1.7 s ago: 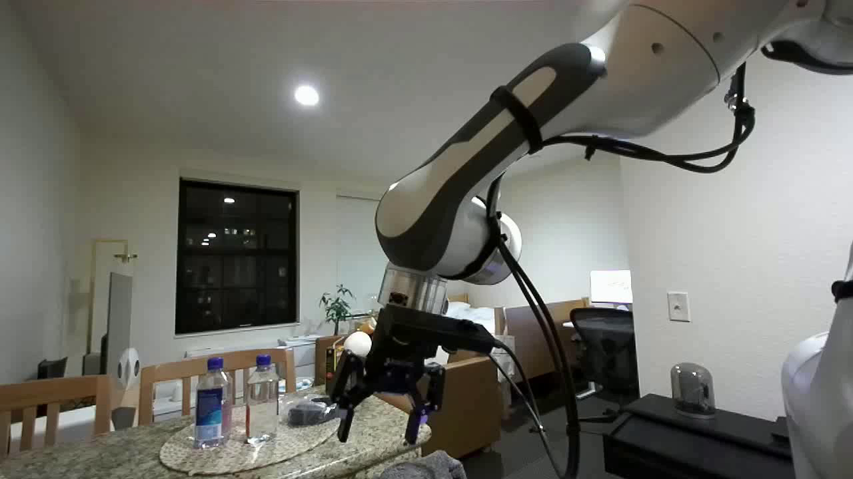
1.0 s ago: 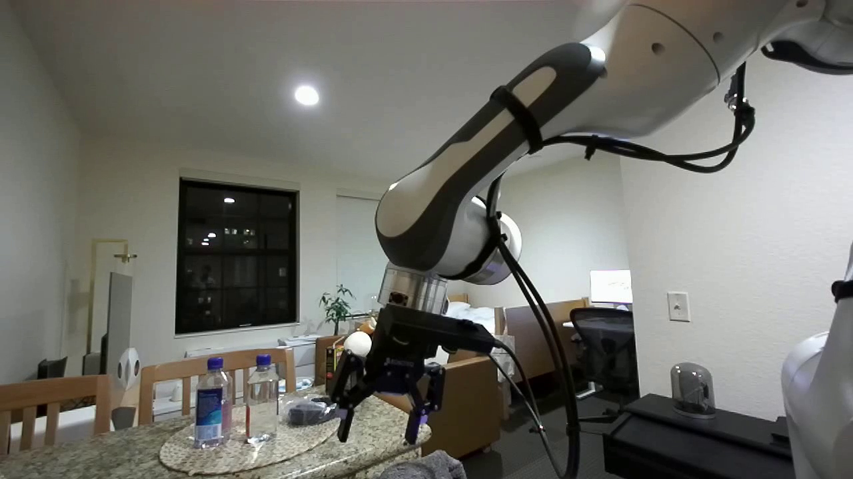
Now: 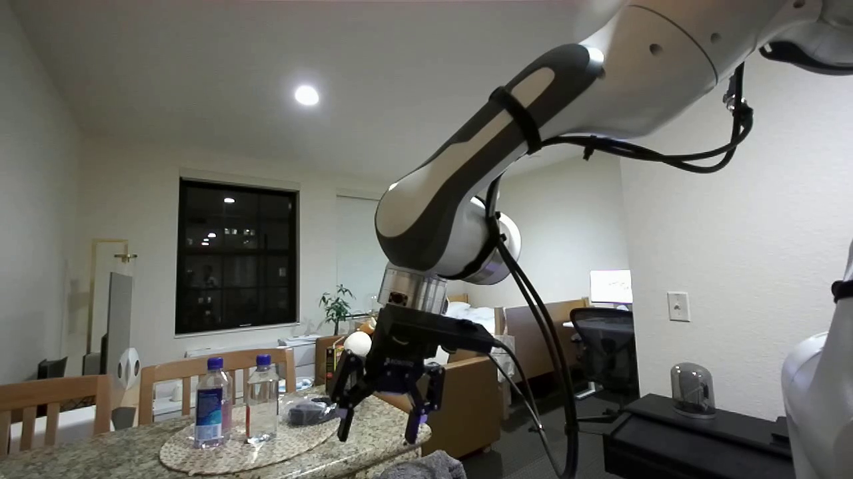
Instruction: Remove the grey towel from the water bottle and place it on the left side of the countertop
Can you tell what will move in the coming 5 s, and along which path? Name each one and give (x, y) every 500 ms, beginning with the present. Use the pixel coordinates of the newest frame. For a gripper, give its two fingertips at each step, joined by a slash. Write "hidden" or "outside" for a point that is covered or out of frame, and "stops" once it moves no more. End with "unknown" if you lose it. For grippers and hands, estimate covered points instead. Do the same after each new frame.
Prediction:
gripper: (407, 442)/(345, 439) (416, 424)/(362, 429) (431, 419)/(383, 422) (443, 433)/(394, 433) (452, 451)/(403, 453) (442, 467)/(408, 465) (428, 464)/(420, 462) (426, 456)/(421, 454) (389, 414)/(385, 413) (411, 385)/(388, 376) (460, 408)/(416, 392)

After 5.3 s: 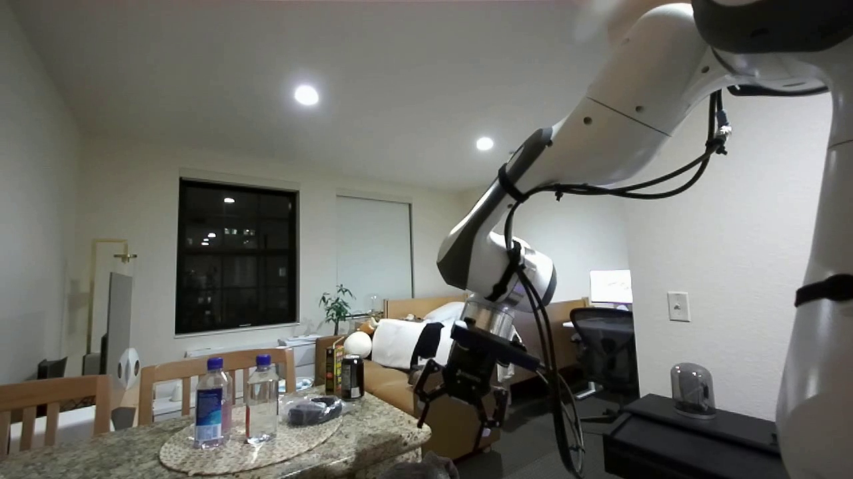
grey towel: (421, 471) (421, 471) (421, 471) (420, 471) (418, 471) (416, 462) (359, 452) (303, 441) (230, 444) (152, 471) hidden
gripper: (471, 450)/(421, 430) (455, 460)/(410, 428) outside/(410, 461) outside/(406, 472) outside/(408, 475) (407, 447)/(400, 445) (369, 396)/(363, 393) (318, 366)/(311, 363) (212, 407)/(201, 404) outside outside

